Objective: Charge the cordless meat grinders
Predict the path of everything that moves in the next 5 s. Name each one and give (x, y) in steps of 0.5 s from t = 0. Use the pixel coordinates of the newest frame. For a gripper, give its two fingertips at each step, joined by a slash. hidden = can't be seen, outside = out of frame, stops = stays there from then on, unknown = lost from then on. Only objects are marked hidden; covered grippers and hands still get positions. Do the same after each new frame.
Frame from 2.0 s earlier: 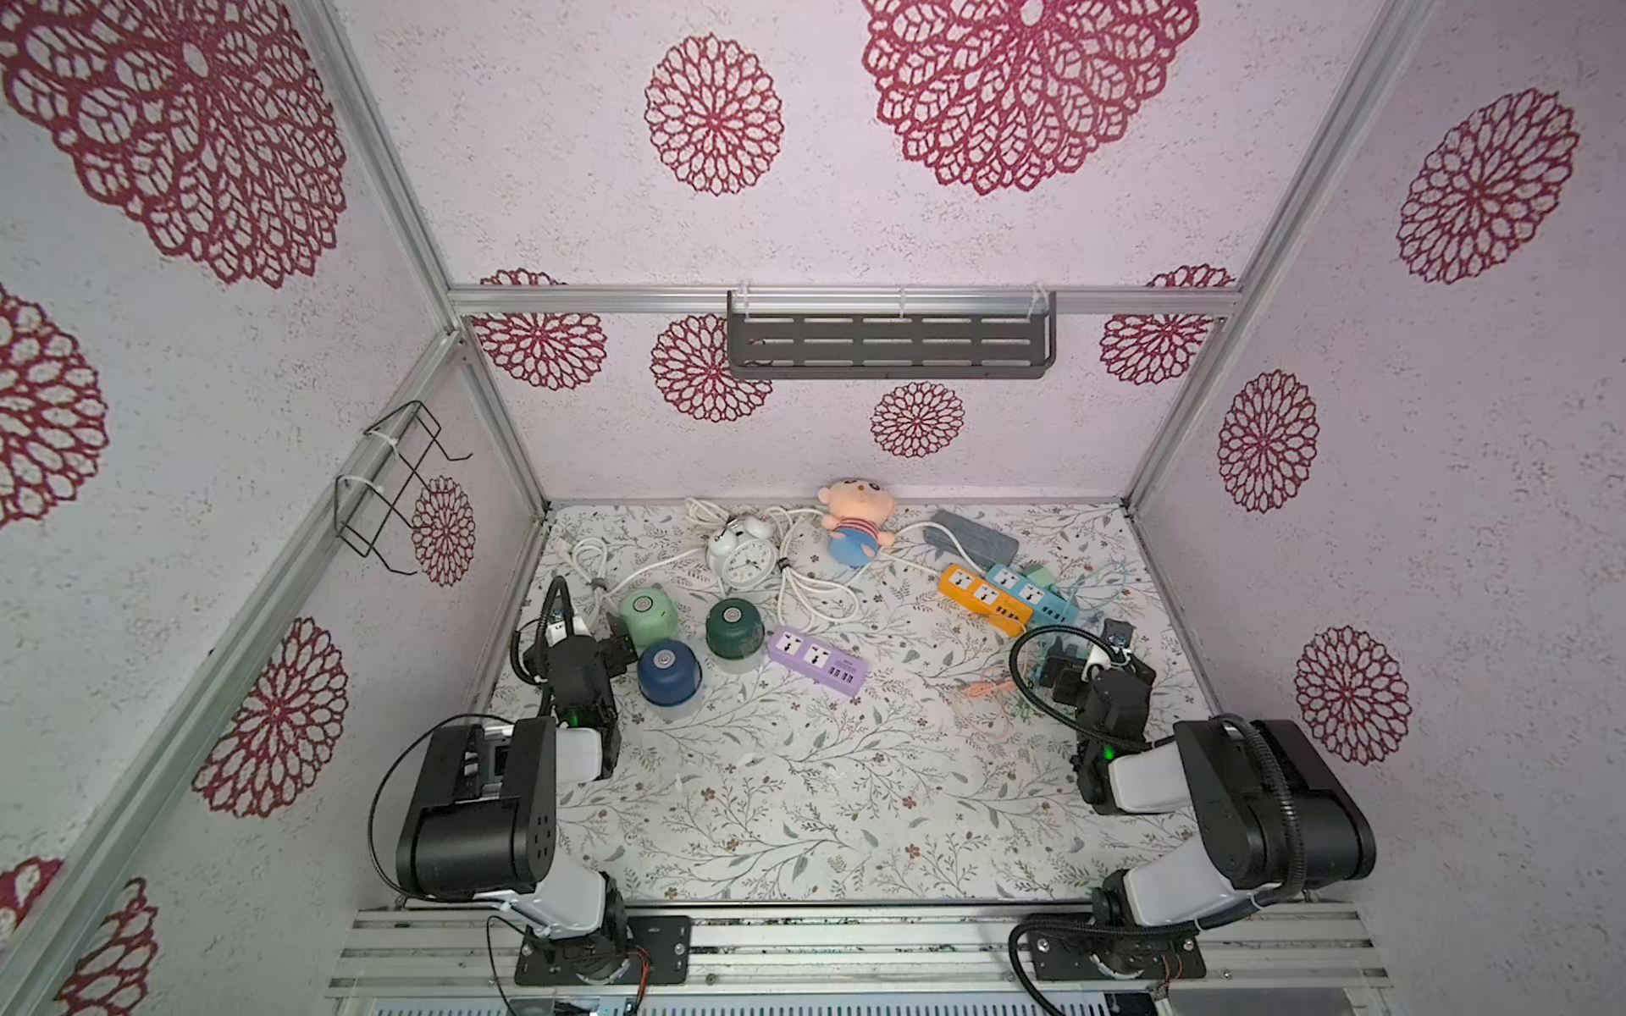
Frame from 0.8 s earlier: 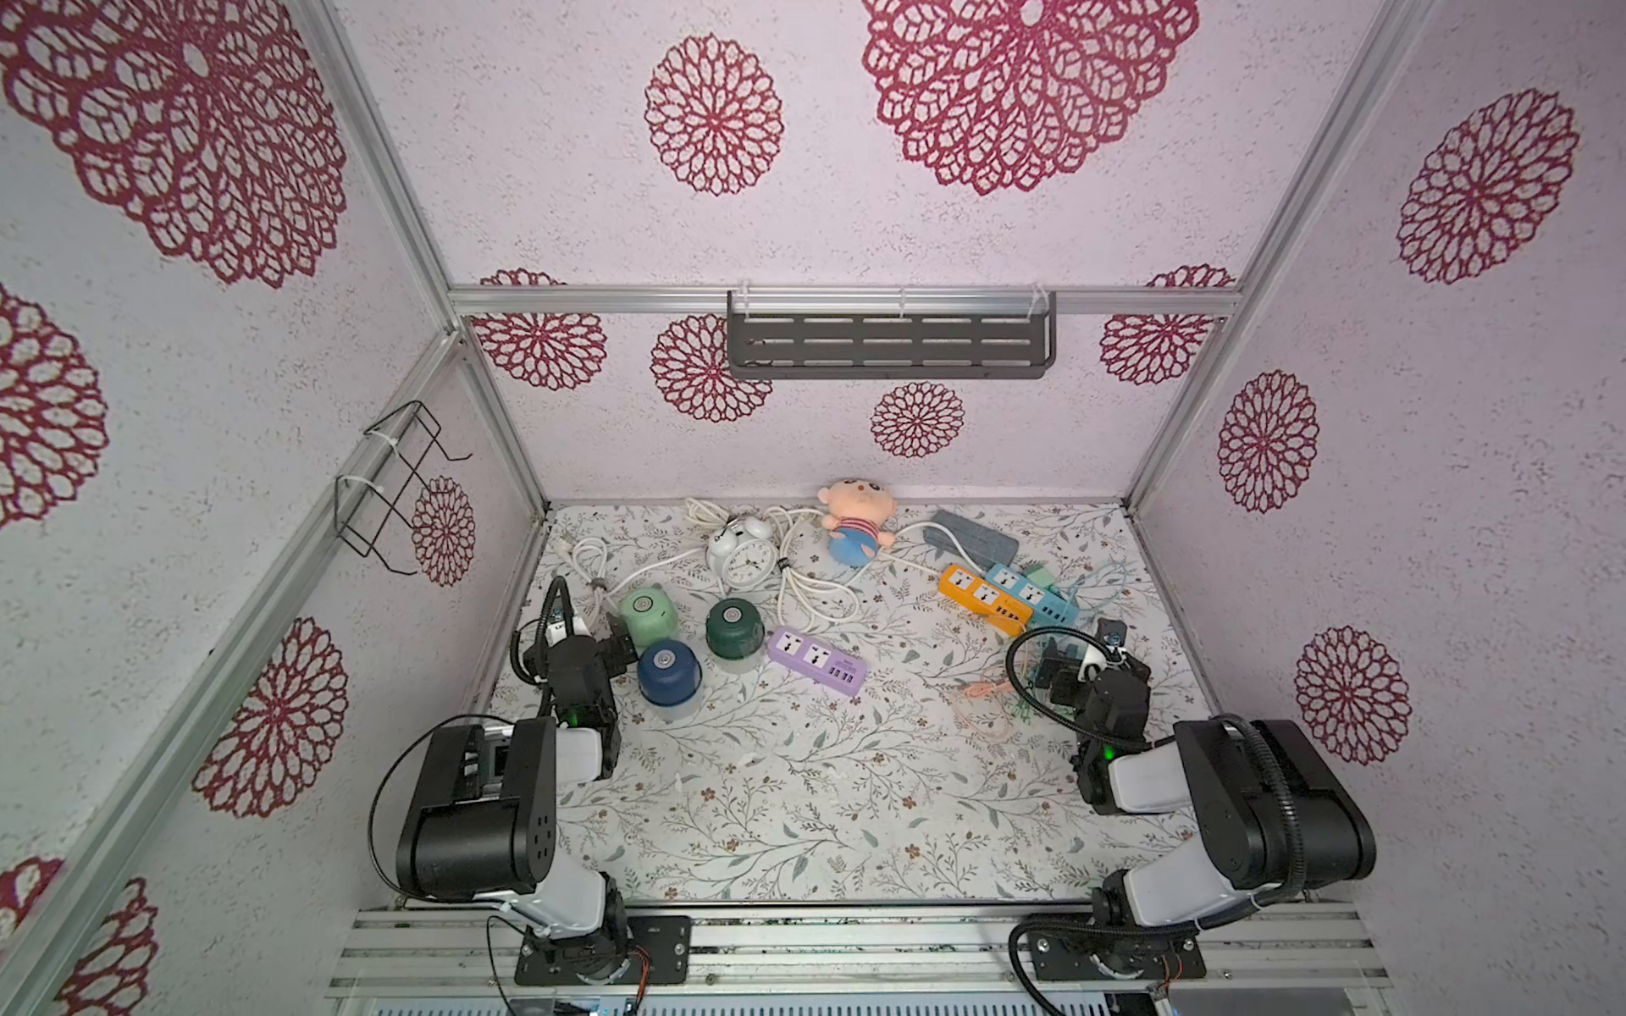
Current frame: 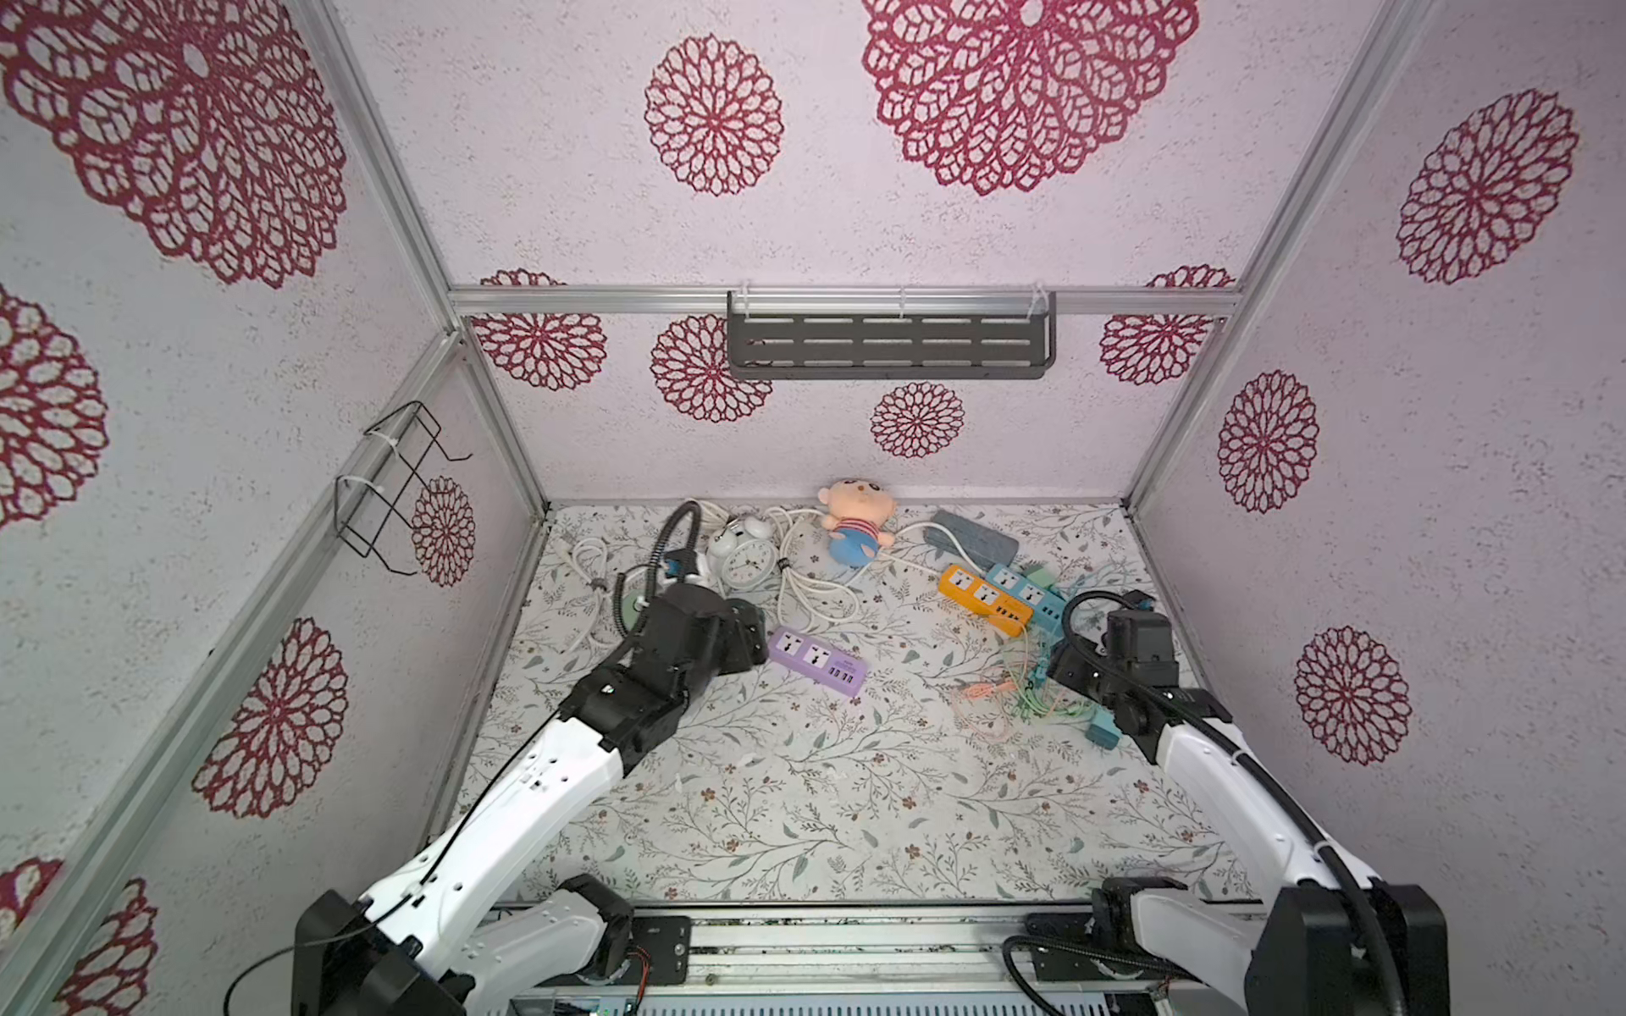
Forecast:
orange charging cable: (986, 696) (986, 696) (986, 696) (986, 696) (986, 696) (981, 686) (971, 689) (960, 693) (950, 692) (921, 688) (906, 686)
green charging cable: (1049, 701) (1049, 701) (1049, 701) (1049, 701) (1049, 701) (1049, 699) (1030, 698) (1010, 696) (1003, 695) (987, 692) (980, 692)
teal charging cable: (1042, 673) (1042, 673) (1042, 673) (1042, 673) (1042, 673) (1039, 668) (1026, 673) hidden hidden (996, 668) hidden
robot's left gripper: (705, 625)/(760, 614) (797, 663)/(841, 657) (792, 673)/(836, 665) (793, 669)/(837, 660) (790, 667)/(834, 656) (784, 633)/(813, 610) (852, 602)/(865, 572) (883, 604)/(889, 586) (886, 594)/(887, 591) (847, 600)/(850, 598) (841, 615)/(844, 613)
robot's right gripper: (1052, 650)/(1092, 669) (1009, 641)/(1039, 649) (1011, 638)/(1039, 643) (1018, 634)/(1040, 639) (1023, 637)/(1034, 639) (1010, 614)/(1013, 614) (948, 629)/(951, 629) (921, 641)/(924, 641) (904, 645)/(932, 639) (889, 623)/(928, 602) (836, 641)/(853, 626)

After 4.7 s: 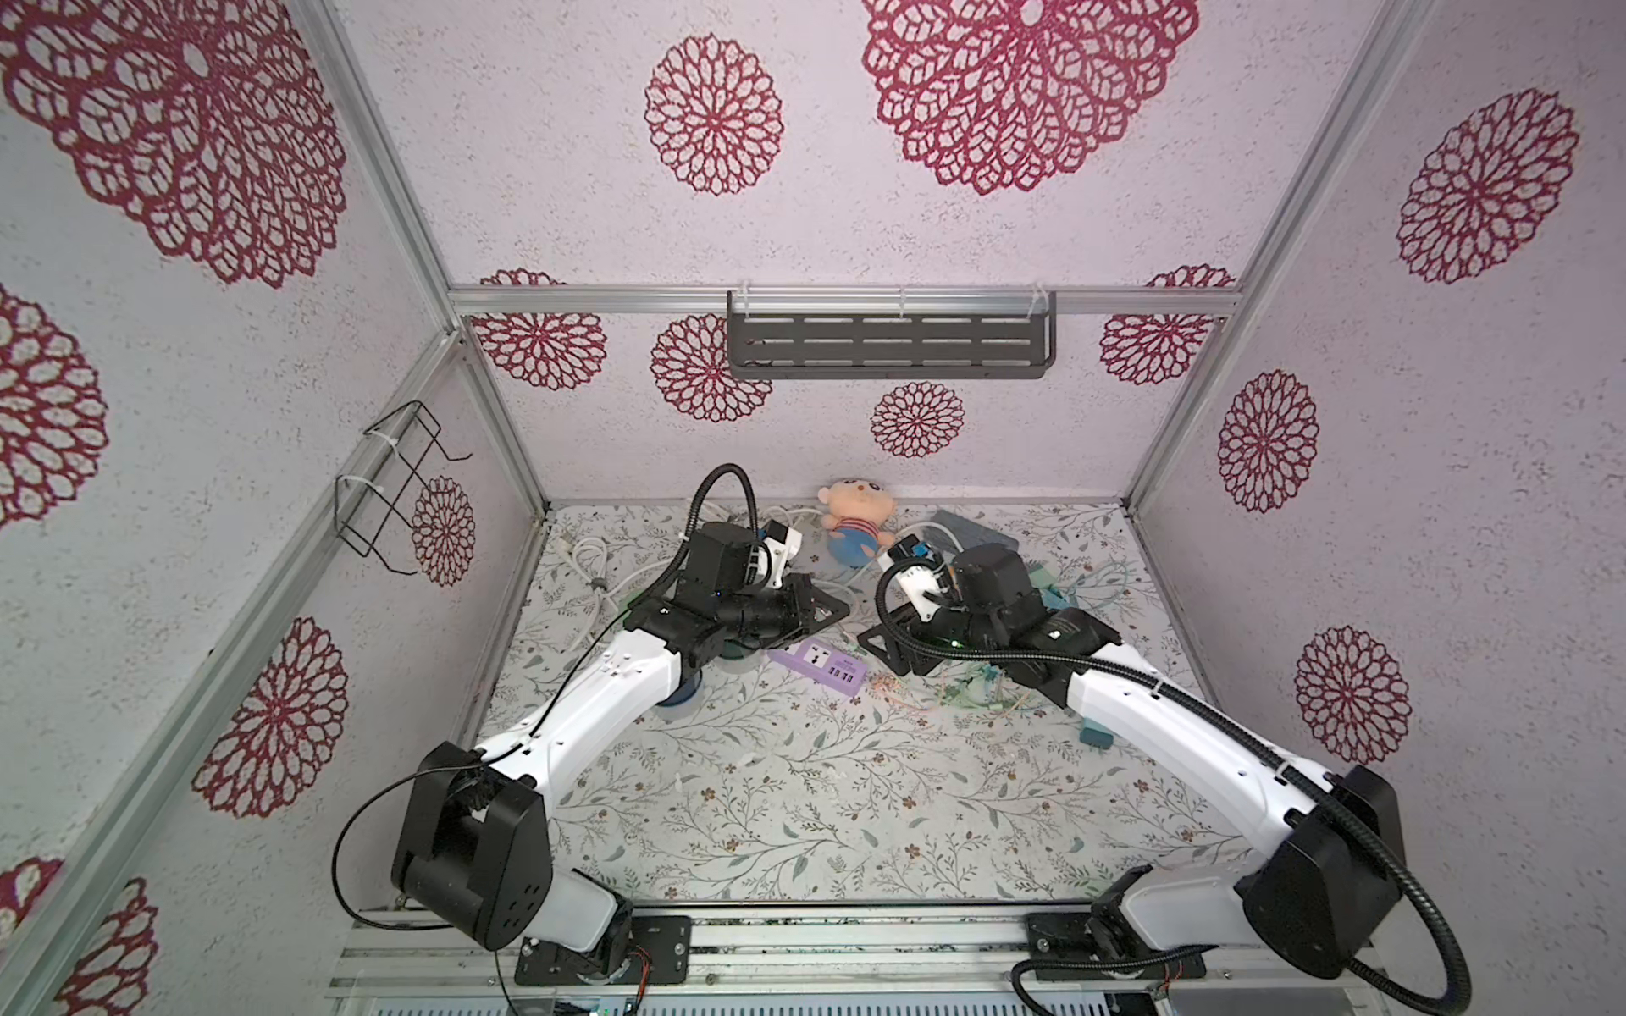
orange charging cable: (910, 686) (904, 687) (898, 688) (897, 688) (897, 688) (895, 688) (892, 688) (891, 695) (888, 708) stops
robot's left gripper: (843, 612)/(846, 610) (837, 616)/(843, 612) (816, 615)/(831, 602) (822, 612)/(834, 603) (828, 607)/(831, 604) (824, 604)/(827, 601) (822, 605)/(825, 603) (684, 640)/(741, 606) (633, 711)/(695, 682) (633, 684)/(694, 660) (630, 676)/(688, 654)
robot's right gripper: (860, 641)/(890, 619) (832, 639)/(837, 634) (835, 635)/(837, 633) (829, 640)/(831, 638) (817, 641)/(841, 623) (824, 632)/(841, 621) (824, 627)/(828, 623) (838, 635)/(840, 633) (850, 660)/(852, 659) stops

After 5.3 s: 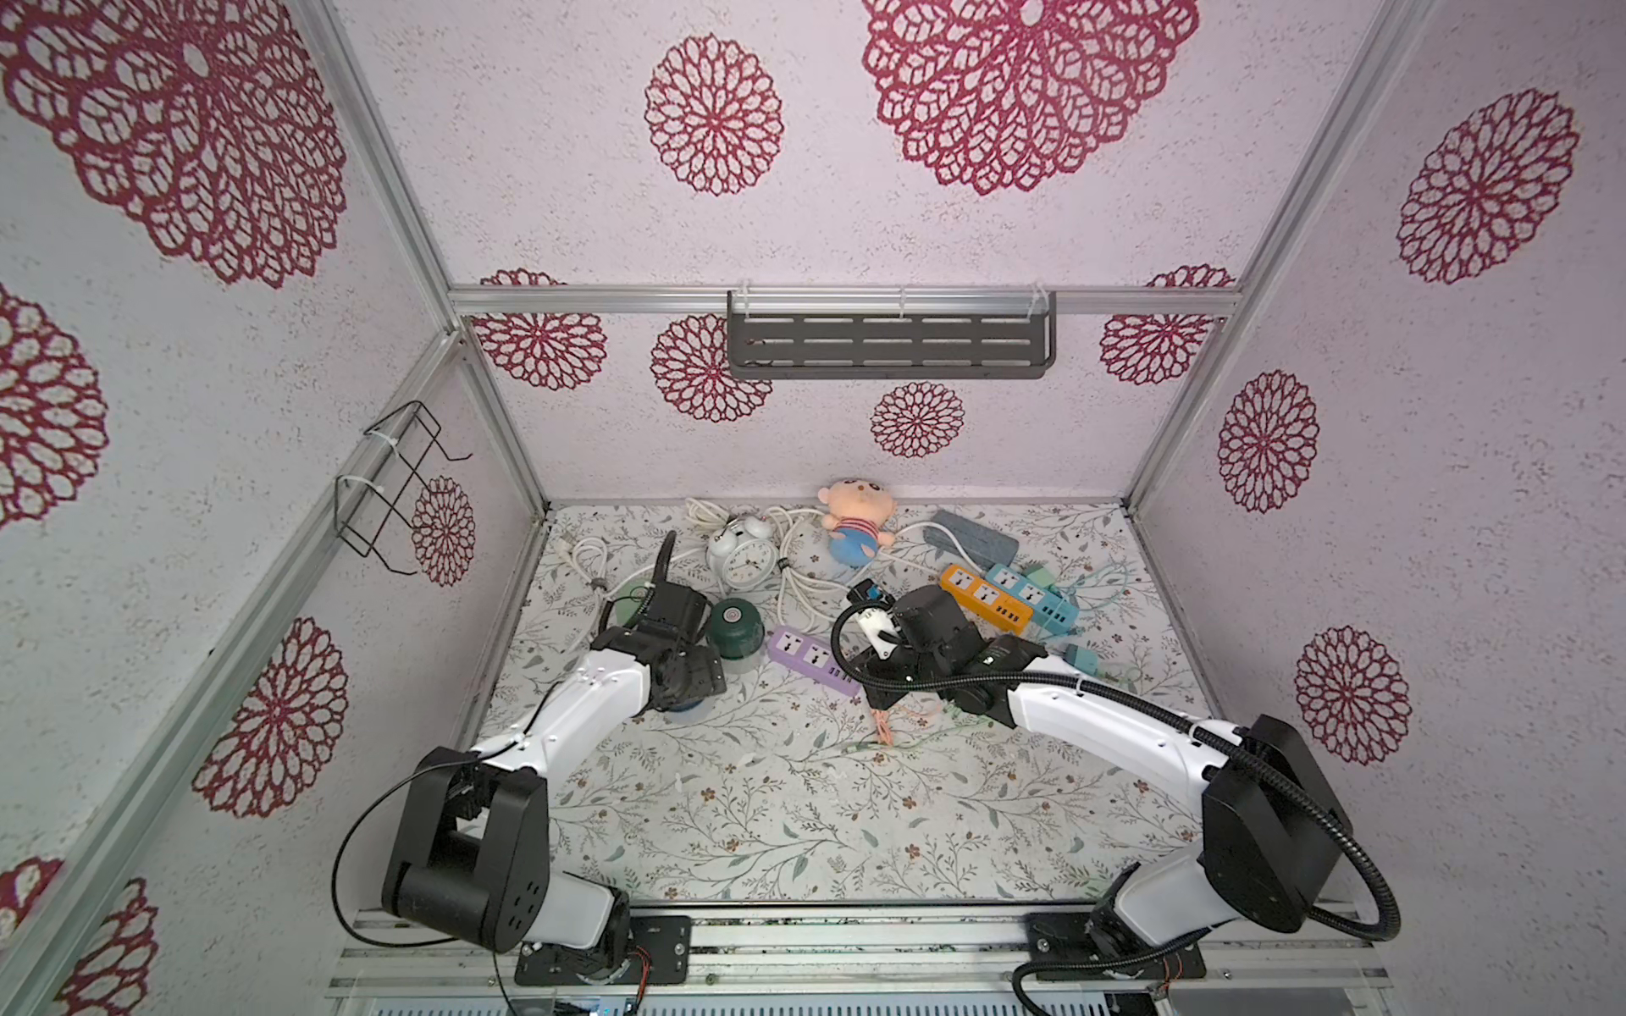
blue meat grinder: (676, 686) hidden hidden (788, 734) (786, 731) (783, 727) (785, 722) (789, 715) (794, 712) (795, 658) (809, 632)
robot's left gripper: (653, 695)/(712, 680) (752, 734)/(814, 737) (750, 736)/(815, 742) (748, 765)/(809, 785) (746, 749)/(806, 772) (751, 730)/(810, 752) (758, 721)/(816, 741) (763, 713)/(817, 730) (766, 711)/(820, 726) (765, 654)/(823, 679) (774, 620)/(828, 657)
robot's right gripper: (851, 668)/(853, 666) (890, 661)/(892, 660) (871, 675)/(873, 674) (832, 675)/(834, 674) (811, 684)/(812, 683) (798, 696)/(800, 695) (795, 701)/(796, 700) (798, 693)/(800, 692) (813, 700)/(815, 699) (859, 653)/(861, 651) (877, 651)/(879, 649)

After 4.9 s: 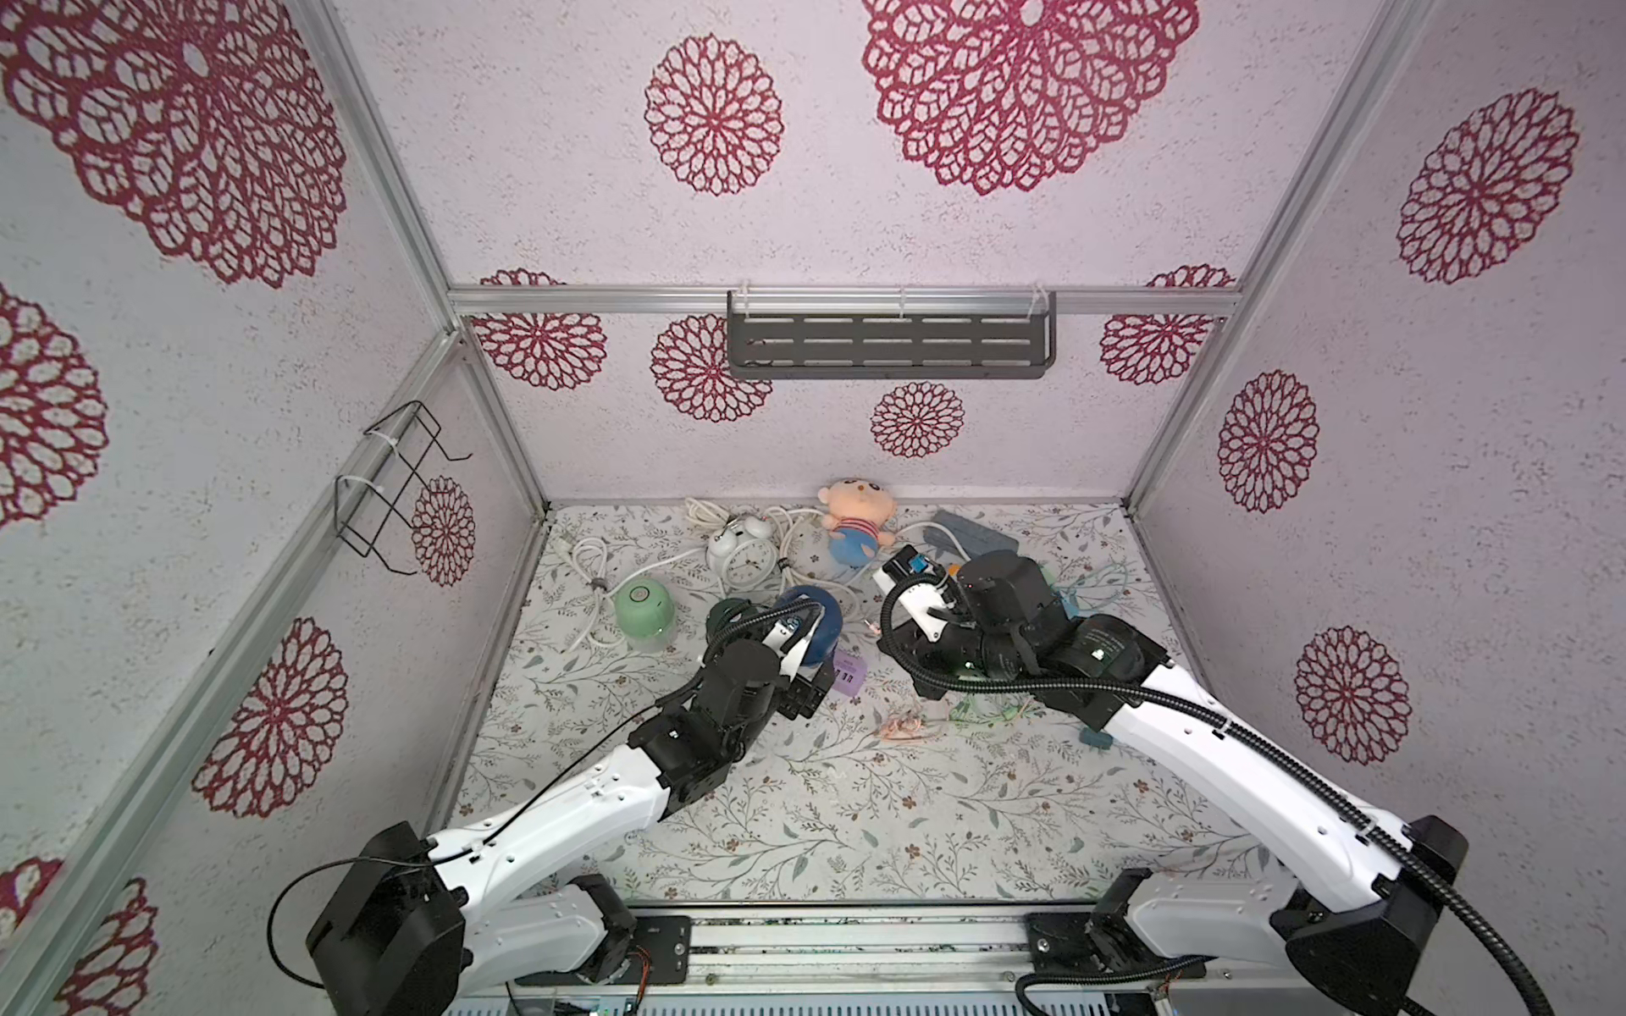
robot's right gripper: (881, 646)/(883, 644) (861, 667)/(863, 664) (858, 665)/(859, 662) (853, 663)/(855, 661) (850, 663)/(852, 660) (849, 662)/(851, 660) (849, 664)/(851, 662) (853, 667)/(855, 665) (855, 666)/(856, 664) (852, 672)/(853, 670) (862, 678)/(864, 677)

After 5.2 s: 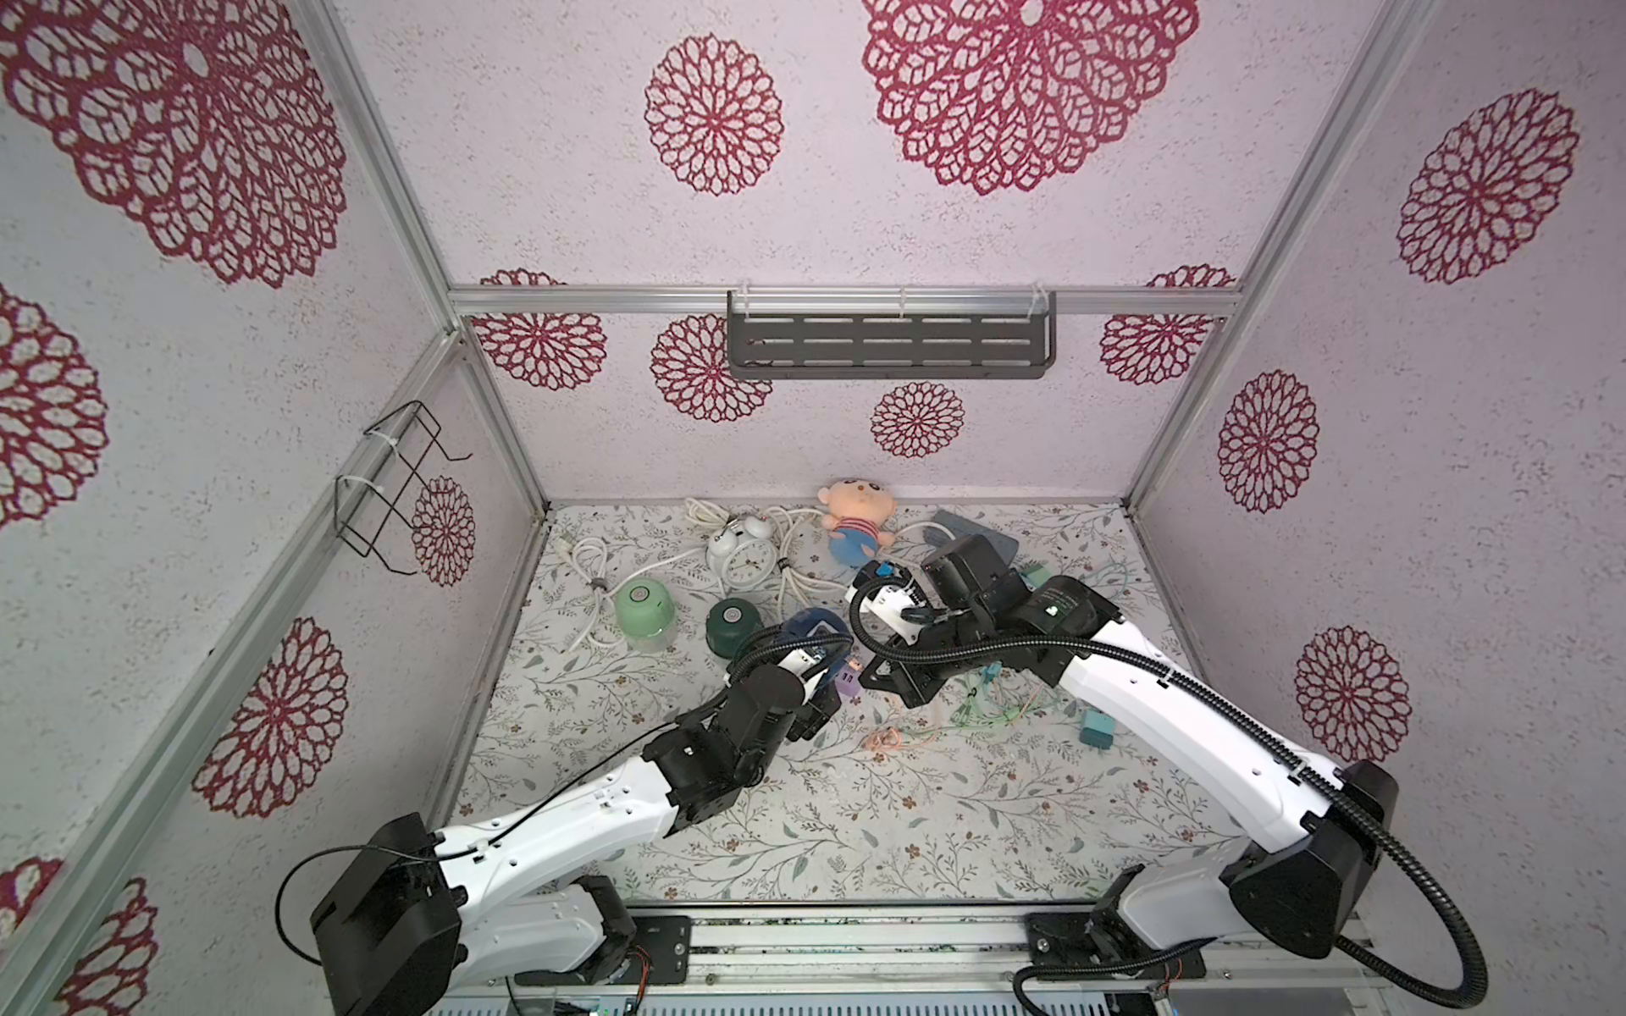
blue meat grinder: (816, 648) (818, 655) (826, 660) (831, 655) (833, 660) (835, 655) (823, 663) (787, 677) (728, 686) (675, 700) (675, 726)
orange charging cable: (892, 734) (894, 737) (897, 739) (899, 739) (899, 742) (901, 742) (901, 742) (892, 744) (875, 751) (851, 737) hidden
robot's left gripper: (780, 638)/(832, 680) (783, 647)/(832, 690) (794, 653)/(846, 695) (802, 648)/(856, 689) (802, 654)/(855, 696) (802, 660)/(855, 701) (796, 667)/(851, 703) (760, 700)/(821, 736) (649, 717)/(724, 719) (583, 707)/(661, 688) (549, 719)/(626, 695)
robot's right gripper: (862, 679)/(864, 678) (865, 686)/(867, 684) (875, 684)/(878, 682) (878, 678)/(880, 676) (880, 684)/(882, 683) (887, 669)/(889, 667) (881, 670)/(883, 668) (836, 682)/(837, 680) (766, 682)/(768, 680) (705, 689)/(707, 686) (698, 751)/(722, 711)

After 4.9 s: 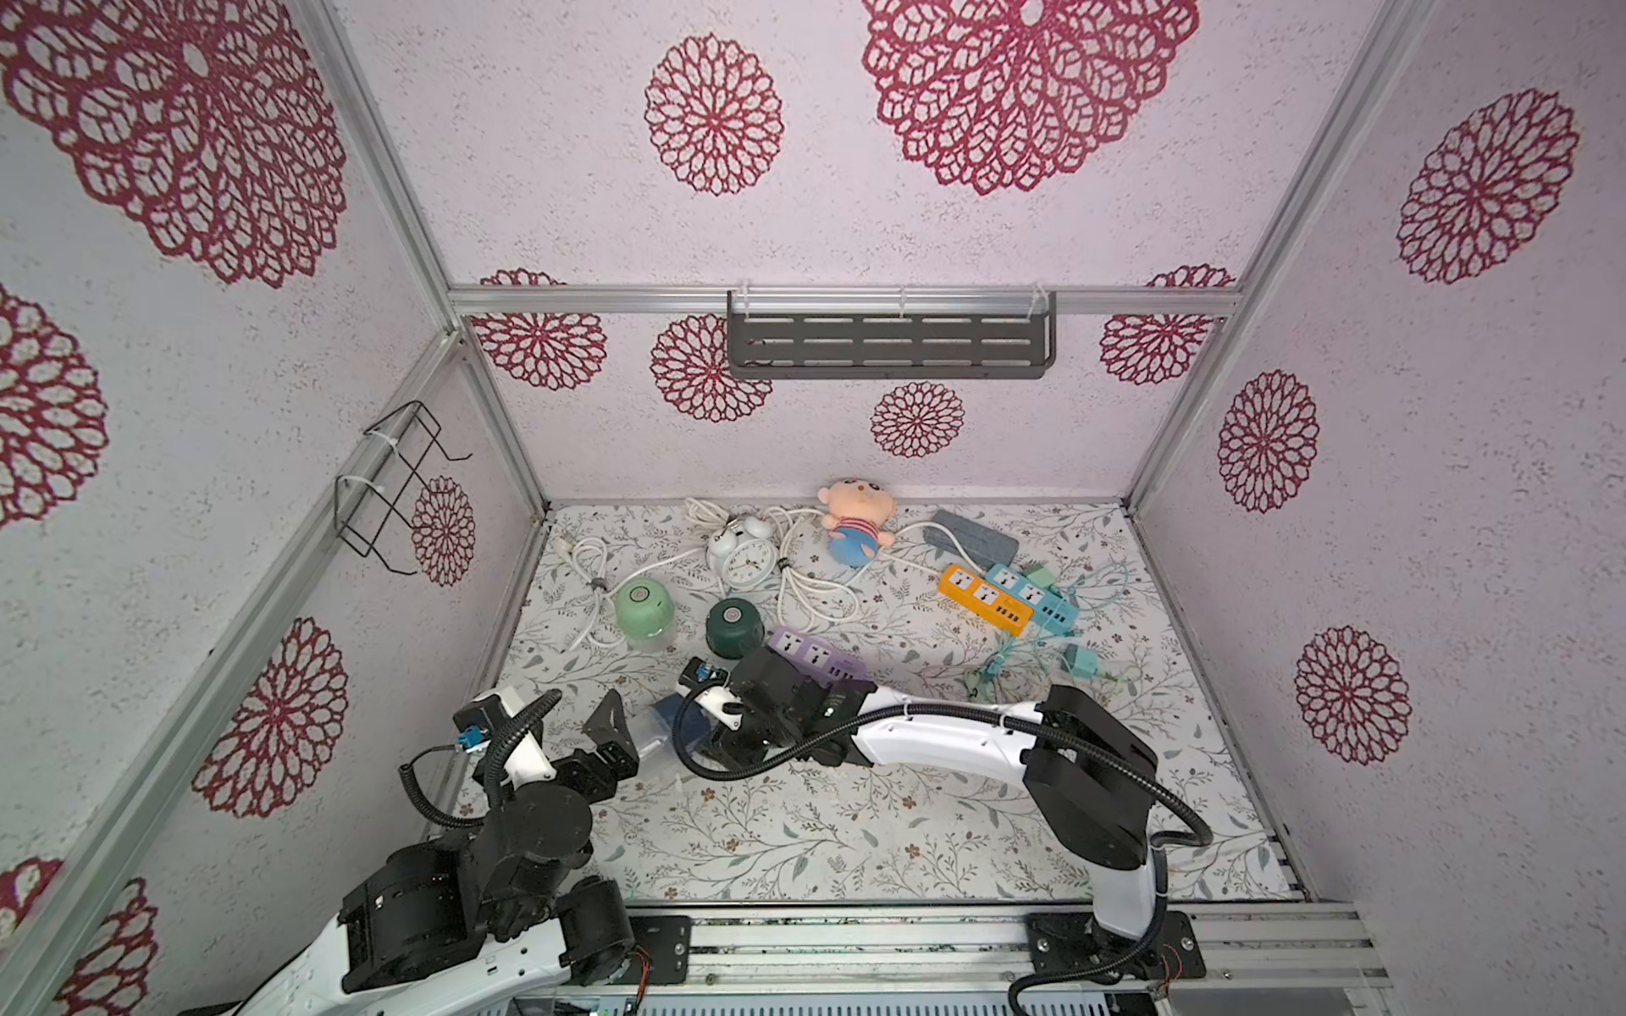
green charging cable: (981, 709) hidden (981, 709) (981, 709) (981, 709) (981, 709) (981, 709) (981, 709) (970, 709) (944, 709) (920, 709)
robot's left gripper: (544, 720)/(621, 695) (595, 699)/(675, 680) (737, 652)/(801, 647) (819, 659)/(866, 664) (838, 671)/(888, 681) (834, 696)/(884, 708) (857, 724)/(896, 742) (876, 719)/(915, 741) (864, 731)/(872, 737) (815, 683)/(819, 685) (730, 637)/(734, 638)
robot's right gripper: (699, 747)/(719, 715) (740, 685)/(774, 647) (976, 582)/(1015, 586) (1098, 657)/(1127, 675) (1096, 649)/(1127, 670) (1117, 641)/(1150, 664) (1094, 656)/(1122, 673) (1060, 655)/(1086, 669) (1042, 649)/(1068, 662) (996, 658)/(1025, 670) (997, 658)/(1035, 672)

